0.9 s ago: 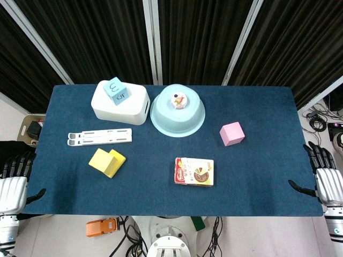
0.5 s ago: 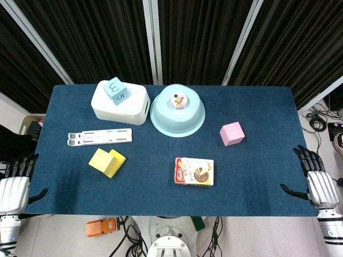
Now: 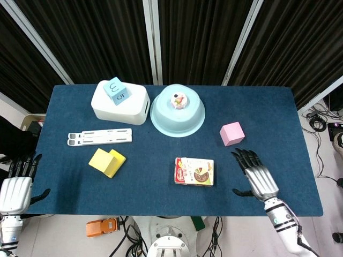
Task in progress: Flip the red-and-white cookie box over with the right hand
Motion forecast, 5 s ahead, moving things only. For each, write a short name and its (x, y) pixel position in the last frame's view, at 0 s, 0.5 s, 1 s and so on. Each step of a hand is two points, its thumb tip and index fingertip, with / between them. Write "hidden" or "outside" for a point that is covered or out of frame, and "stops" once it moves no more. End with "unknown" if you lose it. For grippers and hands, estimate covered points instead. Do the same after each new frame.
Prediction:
red-and-white cookie box: (194, 172) (194, 172) (194, 172) (187, 165) (185, 157) (192, 150) (190, 152) (193, 154) (200, 155) stops
left robot hand: (50, 190)/(41, 154) (50, 190)/(42, 154) (50, 189)/(43, 154) (50, 190)/(43, 154) (51, 190)/(44, 154) (52, 189)/(46, 153) (53, 189)/(47, 153) (53, 189)/(48, 153) (54, 188)/(49, 153) stops
right robot hand: (233, 190)/(232, 152) (188, 190)/(183, 154) (181, 184)/(177, 150) (176, 178)/(174, 146) (175, 168)/(176, 137) (185, 159)/(187, 128) (185, 160)/(189, 129) (190, 164)/(194, 133) (201, 171)/(205, 133) (210, 174)/(214, 133) (207, 173)/(209, 132)

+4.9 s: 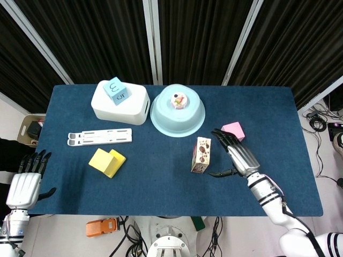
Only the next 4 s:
red-and-white cookie box: (201, 155) (201, 155) (202, 154) (192, 148) (187, 147) (187, 154) (189, 158) stops
right robot hand: (208, 173)/(211, 132) (202, 170)/(202, 133) (201, 164)/(198, 135) (196, 159)/(195, 129) (193, 158)/(194, 128) (194, 165)/(196, 135) (203, 170)/(203, 136) (239, 172)/(242, 137) (275, 172)/(287, 138)

